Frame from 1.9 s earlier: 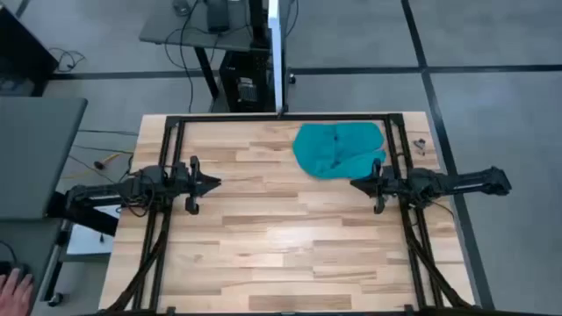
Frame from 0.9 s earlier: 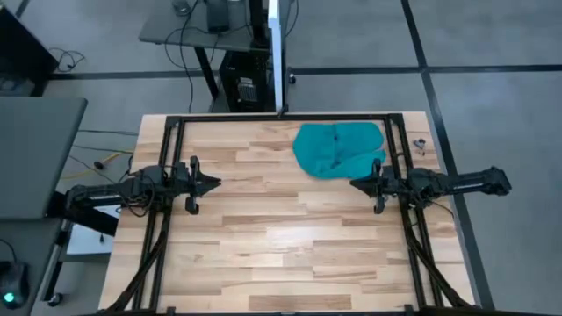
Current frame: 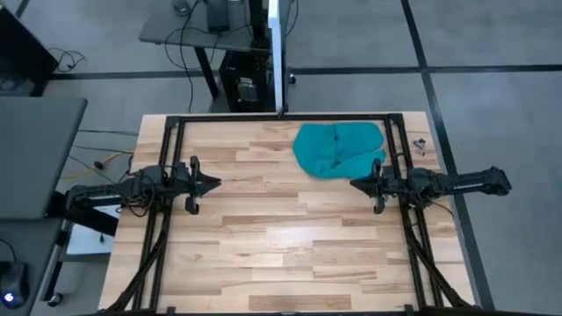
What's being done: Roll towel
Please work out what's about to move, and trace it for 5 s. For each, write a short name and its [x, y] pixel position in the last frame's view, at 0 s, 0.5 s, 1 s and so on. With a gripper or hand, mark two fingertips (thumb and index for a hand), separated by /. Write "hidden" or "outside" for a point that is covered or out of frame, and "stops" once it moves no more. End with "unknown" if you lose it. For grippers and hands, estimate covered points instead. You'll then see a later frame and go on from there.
teal towel: [337, 150] [337, 150] [337, 150] [330, 154] [323, 159] [316, 162] [310, 166] [308, 167] [308, 167] [307, 167] [298, 171]
robot's left gripper: [222, 182]/[222, 184] [215, 170]/[215, 172] [277, 163]/[278, 164] [304, 157]/[305, 158] [281, 173]/[282, 174] [274, 194]/[275, 196] [280, 188]/[280, 189] [279, 192]/[280, 194] [279, 187]/[279, 188] [262, 196]/[263, 198] [262, 188]/[263, 189]
robot's right gripper: [350, 182]/[350, 182] [350, 182]/[350, 182] [350, 182]/[350, 182] [350, 182]/[350, 182] [350, 182]/[350, 182] [350, 182]/[350, 182] [353, 174]/[353, 174] [339, 175]/[339, 175] [316, 160]/[316, 160] [333, 149]/[333, 149] [326, 140]/[326, 140]

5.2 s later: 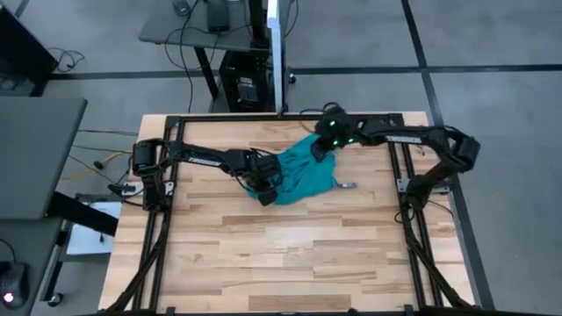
robot's left gripper: [266, 186]/[267, 188] [260, 189]/[260, 190] [259, 192]/[260, 193] [275, 173]/[276, 174] [267, 164]/[268, 165] [270, 163]/[271, 164] [268, 162]/[269, 163] [272, 155]/[273, 156] [281, 169]/[282, 170] [279, 201]/[280, 202] [277, 206]/[278, 207]
robot's right gripper: [311, 146]/[311, 146] [320, 160]/[320, 160] [335, 140]/[335, 140] [325, 176]/[325, 176] [327, 208]/[327, 208] [321, 190]/[321, 190] [319, 206]/[319, 206] [309, 209]/[309, 209] [338, 196]/[338, 196] [345, 221]/[351, 216] [336, 219]/[342, 214]

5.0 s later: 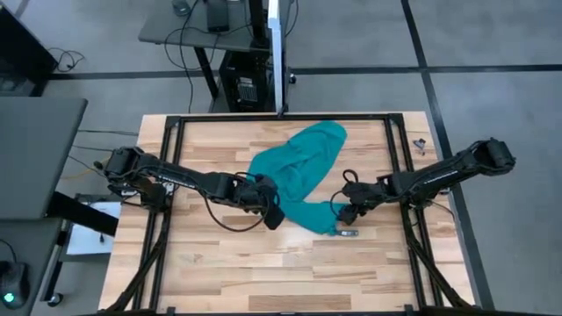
teal towel: [299, 178] [299, 178] [298, 175] [298, 174] [298, 175] [299, 180] [300, 187] [300, 193] stops
robot's left gripper: [277, 206]/[278, 207] [275, 207]/[276, 208] [287, 211]/[288, 212] [297, 213]/[299, 217] [304, 218]/[308, 225] [294, 197]/[297, 205] [272, 189]/[275, 198] [278, 211]/[279, 220] [291, 204]/[294, 212] [286, 219]/[291, 225] [286, 207]/[291, 212]
robot's right gripper: [336, 219]/[342, 214] [329, 216]/[330, 216] [319, 195]/[319, 195] [321, 192]/[321, 192] [323, 192]/[323, 192] [328, 230]/[328, 230] [320, 275]/[320, 275] [311, 276]/[313, 272] [325, 238]/[328, 231] [309, 206]/[312, 198] [307, 183]/[312, 177]

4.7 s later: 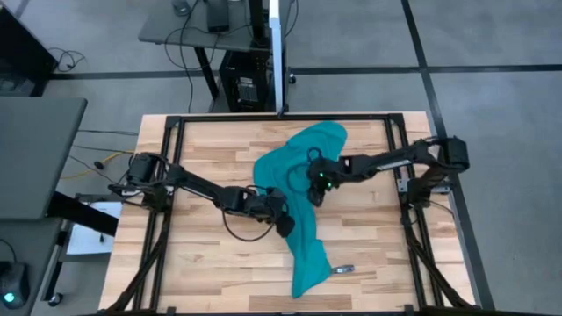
robot's left gripper: [289, 216]/[294, 220] [273, 209]/[278, 214] [261, 210]/[266, 215] [271, 206]/[275, 212] [273, 212]/[277, 217] [273, 212]/[277, 217] [280, 205]/[283, 211] [291, 219]/[295, 226] [304, 241]/[307, 246] [290, 264]/[296, 267] [293, 234]/[299, 234]
robot's right gripper: [307, 191]/[310, 184] [310, 184]/[314, 178] [335, 179]/[339, 173] [323, 224]/[323, 215] [310, 241]/[309, 230] [309, 238]/[308, 236] [306, 199]/[306, 199] [307, 181]/[307, 181] [312, 177]/[312, 177] [320, 165]/[320, 165] [320, 169]/[320, 169]

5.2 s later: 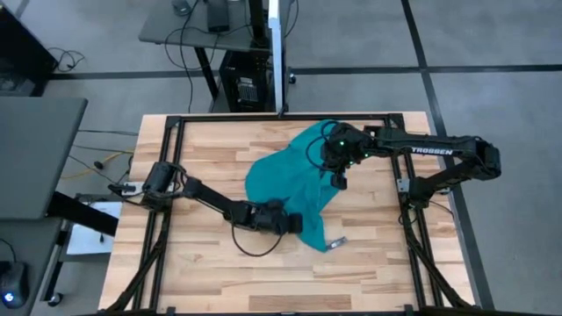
teal towel: [299, 184] [299, 180] [298, 181] [293, 200] [285, 214] [276, 222] [271, 227] stops
robot's left gripper: [293, 223]/[299, 223] [289, 226]/[289, 226] [249, 219]/[249, 219] [226, 257]/[226, 257] [223, 277]/[223, 277] [216, 283]/[217, 288] [235, 244]/[237, 250] [227, 229]/[230, 233] [225, 221]/[228, 226] [235, 216]/[238, 220] [227, 215]/[230, 219]
robot's right gripper: [320, 169]/[320, 169] [333, 165]/[333, 165] [346, 176]/[346, 176] [348, 233]/[348, 233] [359, 278]/[360, 276] [335, 292]/[339, 283] [280, 255]/[284, 244] [292, 260]/[296, 248] [318, 270]/[320, 257] [281, 284]/[282, 271] [293, 296]/[295, 285]

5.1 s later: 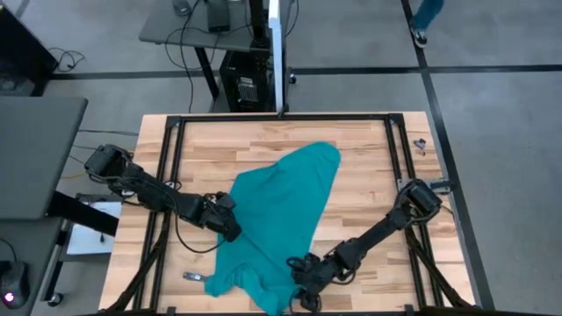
teal towel: [272, 227] [274, 225] [275, 225] [275, 225] [275, 225] [275, 225] [274, 227] [274, 228] [274, 230] [273, 234] [275, 241]
human hand on the right: outside [456, 20]/[445, 29] [471, 57]/[459, 63] [495, 118]/[481, 118] outside outside outside outside outside outside outside
robot's left gripper: [226, 215]/[230, 219] [238, 219]/[241, 223] [264, 200]/[267, 206] [259, 171]/[265, 177] [261, 170]/[265, 176] [275, 171]/[275, 171] [277, 186]/[277, 186] [277, 186]/[277, 186] [277, 185]/[277, 185] [280, 183]/[280, 190] [282, 177]/[283, 187]
robot's right gripper: [297, 300]/[298, 288] [311, 293]/[311, 280] [325, 230]/[326, 218] [327, 214]/[331, 203] [322, 208]/[325, 198] [306, 177]/[310, 168] [295, 177]/[292, 167] [294, 182]/[290, 174] [303, 187]/[303, 187] [313, 212]/[313, 212] [320, 237]/[321, 235]

